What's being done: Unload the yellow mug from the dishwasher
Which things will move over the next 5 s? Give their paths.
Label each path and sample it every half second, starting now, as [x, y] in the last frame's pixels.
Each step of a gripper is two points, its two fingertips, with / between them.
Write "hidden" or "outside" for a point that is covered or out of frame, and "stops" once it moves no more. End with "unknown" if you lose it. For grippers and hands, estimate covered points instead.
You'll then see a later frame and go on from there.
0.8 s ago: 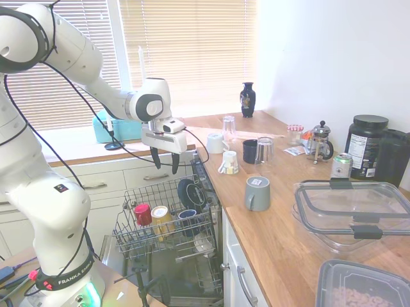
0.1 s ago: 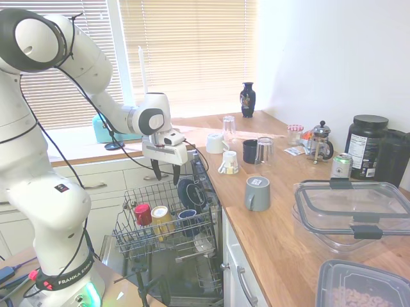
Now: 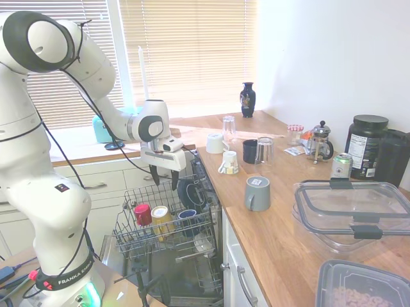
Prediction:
yellow mug: [163, 223] [163, 223] [163, 223] [163, 223] [163, 223] [163, 223] [165, 221] [168, 218] [171, 215] [170, 205] [172, 188]
grey wire dishwasher rack: [165, 219] [165, 219] [165, 219] [165, 219] [165, 219] [165, 219] [167, 218] [170, 216] [172, 215] stops
red mug: [143, 215] [143, 215] [143, 215] [143, 215] [143, 215] [143, 215] [145, 213] [148, 211] [151, 211] stops
blue mug with white rim: [189, 223] [189, 223] [189, 223] [189, 223] [189, 223] [189, 223] [191, 222] [194, 221] [197, 220] stops
dark blue bowl: [192, 195] [192, 195] [192, 195] [192, 195] [192, 195] [192, 195] [194, 194] [197, 192] [200, 191] stops
robot gripper: [158, 185]/[174, 190] [147, 205]/[163, 209] [148, 212]/[164, 216] [149, 220]/[165, 224] [149, 228]/[167, 232] [153, 231]/[168, 233] [158, 230]/[166, 232] [161, 227]/[165, 229] [161, 222]/[166, 224] [159, 211]/[164, 212] [161, 194]/[167, 196]

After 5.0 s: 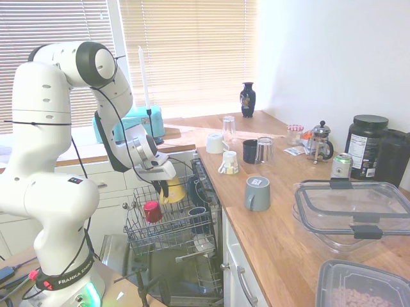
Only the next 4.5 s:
yellow mug: [172, 189] [177, 177] [183, 164] [194, 167] [205, 172] [222, 165] [234, 170] [238, 171] [242, 173] [245, 174]
robot gripper: [161, 195]/[167, 197] [167, 184]/[172, 186] [172, 173]/[178, 174] [181, 175]/[186, 178] [190, 180]/[196, 182] [208, 172]/[214, 174] [221, 175]/[227, 178] [225, 176]/[232, 179] [227, 176]/[236, 179] [229, 177]/[240, 180]

